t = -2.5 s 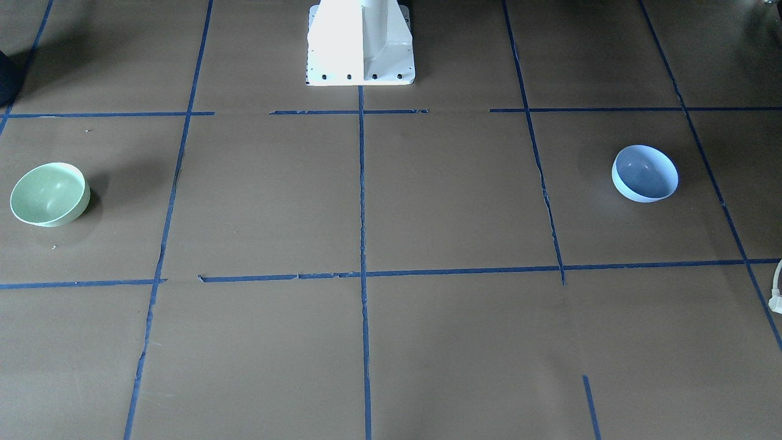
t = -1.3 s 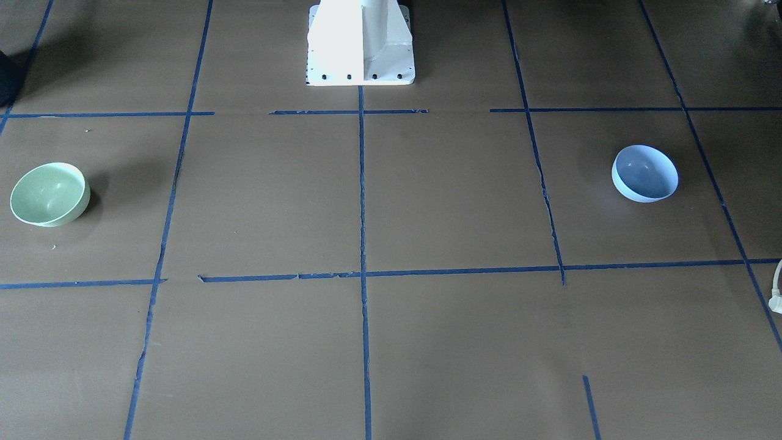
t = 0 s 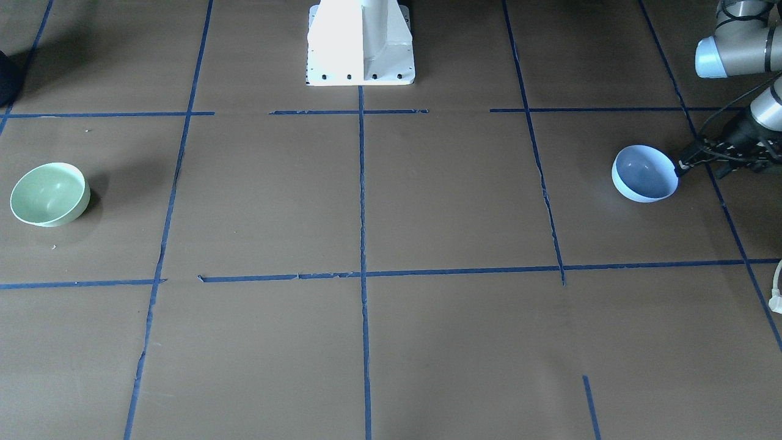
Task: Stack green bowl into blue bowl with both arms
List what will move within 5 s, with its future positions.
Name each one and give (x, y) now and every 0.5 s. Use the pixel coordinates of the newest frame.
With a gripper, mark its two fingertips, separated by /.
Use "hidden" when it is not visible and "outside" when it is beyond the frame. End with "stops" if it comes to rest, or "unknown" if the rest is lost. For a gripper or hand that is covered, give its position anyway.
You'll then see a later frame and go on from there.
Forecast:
blue bowl: (644, 174) (642, 174) (620, 180) (556, 199) (496, 211) (445, 209) (394, 208) (359, 207) stops
robot's left gripper: (719, 177)/(681, 175) (683, 179)/(656, 178) (661, 177)/(659, 177) (617, 193)/(614, 193) (490, 211)/(488, 211) (397, 204)/(395, 205) (391, 202)/(388, 203) (422, 192)/(388, 194) (549, 186)/(504, 181) (767, 190)/(716, 178) outside

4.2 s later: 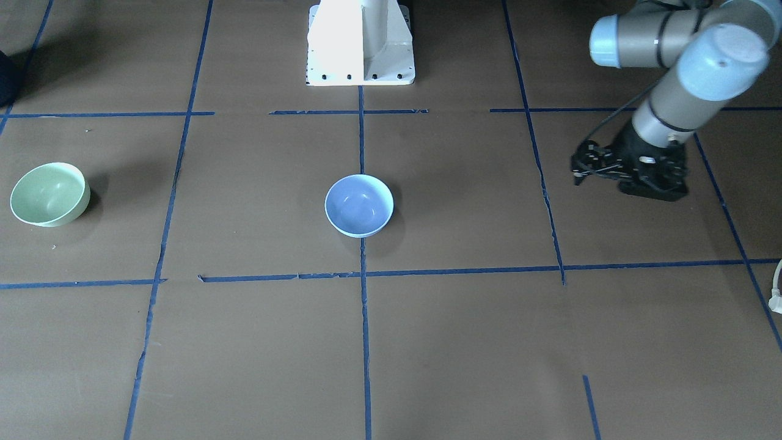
green bowl: (50, 194) (50, 194) (50, 194) (50, 194) (53, 193) (78, 191) (146, 198) (248, 196) (355, 192) (362, 196) (361, 200)
robot's left gripper: (616, 192)/(569, 183) outside/(781, 168) outside outside outside outside outside stops
robot's right gripper: outside outside outside (42, 195)/(4, 197) (53, 191)/(25, 192) (49, 191)/(47, 191) (120, 199)/(118, 199) (270, 191)/(268, 191) (336, 189)/(334, 188) stops

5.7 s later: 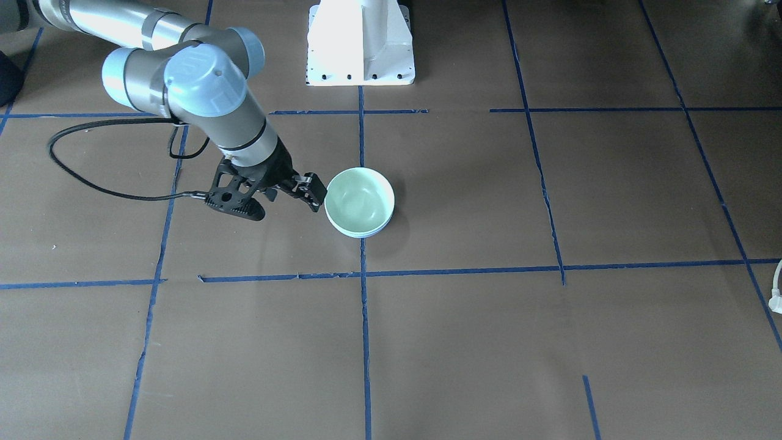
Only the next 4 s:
robot's right gripper: (320, 206)/(284, 197) (155, 222)/(103, 223) outside outside stops

